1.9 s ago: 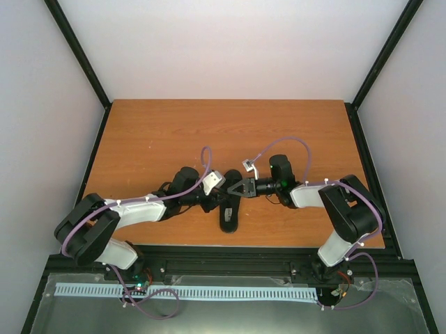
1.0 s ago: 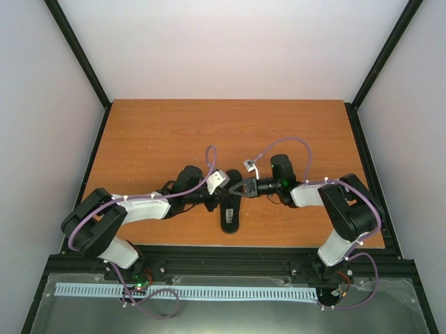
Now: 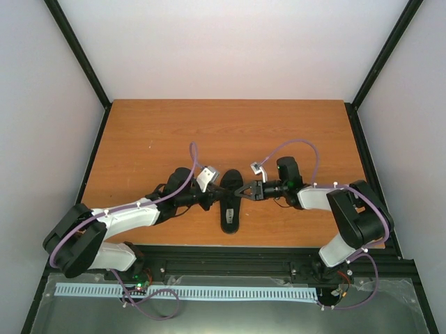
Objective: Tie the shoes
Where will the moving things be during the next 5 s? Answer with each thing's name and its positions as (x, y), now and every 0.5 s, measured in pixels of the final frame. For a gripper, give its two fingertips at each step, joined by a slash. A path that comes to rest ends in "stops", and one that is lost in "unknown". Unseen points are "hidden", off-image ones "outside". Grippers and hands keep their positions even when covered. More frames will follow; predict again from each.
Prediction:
black shoelace: (230, 192) (231, 189) (231, 184) (226, 185) (223, 188) (221, 192) (219, 196) (228, 197) (221, 198) (228, 198) (231, 198)
robot's left gripper: (225, 191)/(225, 191) (231, 180)/(231, 180) (225, 171)/(225, 171) (204, 180)/(204, 180) (192, 192)/(192, 192) (182, 198)/(182, 198) (185, 200)/(186, 200) (199, 197)/(213, 202) (170, 187)/(191, 186) (210, 207)/(221, 213) (216, 211)/(223, 215)
robot's right gripper: (235, 193)/(238, 193) (239, 195)/(239, 195) (245, 190)/(245, 190) (248, 186)/(249, 186) (262, 188)/(262, 188) (263, 205)/(264, 205) (256, 209)/(257, 209) (250, 206)/(251, 206) (251, 204)/(251, 204) stops

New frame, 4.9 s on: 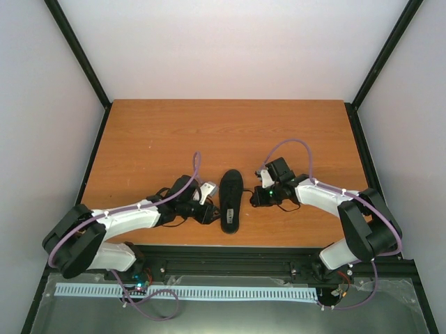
black shoelace: (231, 198) (231, 198) (236, 198) (236, 198) (236, 198) (233, 181) (224, 190) (223, 191) (223, 191) (223, 191) (221, 196)
robot's left gripper: (216, 211)/(223, 215) (221, 212)/(222, 212) (220, 199)/(220, 199) (221, 199)/(221, 199) (222, 197)/(222, 197) (223, 195)/(223, 195) (222, 194)/(222, 194) (223, 194)/(223, 194) (224, 193)/(224, 193) (225, 193)/(225, 193) (218, 189)/(226, 192)
robot's right gripper: (251, 201)/(251, 201) (251, 201)/(252, 201) (253, 192)/(270, 192) (260, 198)/(271, 198) (259, 199)/(260, 199) (250, 143)/(250, 143) (230, 156)/(245, 159) (228, 193)/(236, 185) (221, 200)/(230, 190) (221, 199)/(226, 193) (223, 194)/(224, 194)

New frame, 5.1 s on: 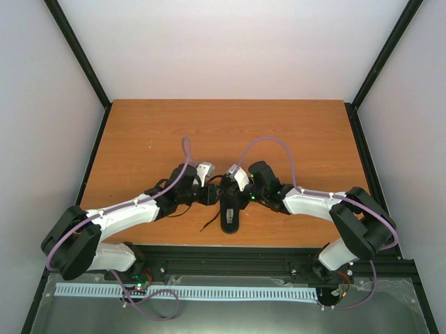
black shoelace: (220, 197) (220, 197) (220, 197) (219, 196) (221, 200) (225, 203) stops
robot's left gripper: (214, 188)/(224, 190) (200, 179)/(213, 183) (205, 180)/(210, 182) (198, 183)/(199, 183) (219, 212)/(220, 212) (244, 219)/(246, 220) (226, 204)/(240, 209) (212, 183)/(223, 185) (219, 183)/(226, 183) (224, 184)/(224, 184) (225, 185)/(225, 185)
robot's right gripper: (223, 194)/(224, 193) (223, 194)/(223, 194) (223, 195)/(223, 195) (222, 195)/(223, 195) (222, 194)/(222, 194) (223, 193)/(223, 193) (223, 192)/(223, 192) (223, 193)/(223, 193) (222, 193)/(222, 193) (220, 195)/(227, 188) (234, 204)/(243, 197)

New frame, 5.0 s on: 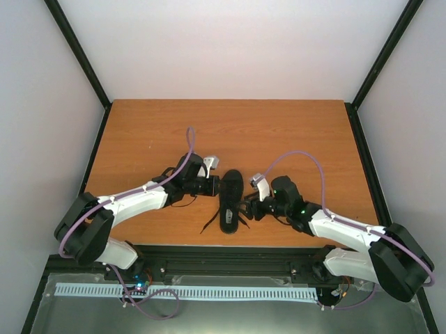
robot's left gripper: (225, 186)/(225, 186) (224, 188)/(225, 188) (224, 188)/(225, 188) (226, 190)/(226, 190) (225, 195)/(225, 195) (218, 211)/(219, 211) (212, 220)/(216, 221) (198, 210)/(213, 213) (204, 201)/(217, 203) (213, 206)/(220, 207) (217, 207)/(222, 208)
robot's right gripper: (235, 205)/(243, 199) (234, 214)/(240, 210) (234, 215)/(235, 214) (236, 202)/(237, 202) (232, 201)/(232, 201) (233, 202)/(234, 202) (233, 202)/(233, 202) (233, 204)/(233, 204) (233, 204)/(234, 204) (231, 206)/(232, 206) (231, 207)/(231, 207)

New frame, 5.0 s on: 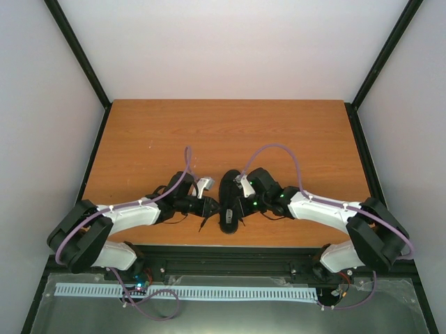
robot's left gripper: (218, 207)/(223, 208) (219, 207)/(223, 208) (220, 205)/(220, 205) (219, 205)/(220, 205) (220, 206)/(220, 206) (213, 199)/(220, 201) (214, 200)/(220, 201) (218, 202)/(222, 203) (220, 203)/(223, 204) stops

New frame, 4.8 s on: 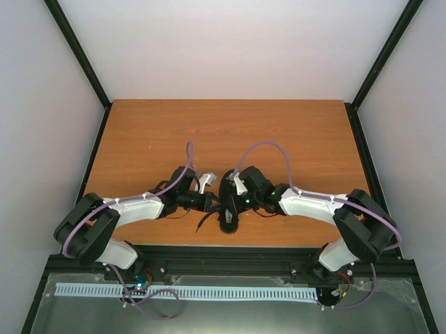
robot's left gripper: (223, 204)/(223, 204) (221, 200)/(221, 200) (221, 200)/(222, 201) (221, 201)/(221, 201) (221, 201)/(221, 201) (220, 200)/(220, 200) (220, 200)/(220, 200) (220, 200)/(220, 200) (217, 201)/(218, 201) (211, 197)/(217, 197) (214, 200)/(219, 200)
robot's right gripper: (225, 205)/(225, 205) (229, 204)/(236, 202) (221, 214)/(232, 206) (213, 218)/(225, 210) (226, 203)/(226, 203) (235, 202)/(237, 201) (222, 211)/(230, 206) (220, 210)/(226, 207) (224, 209)/(224, 209) stops

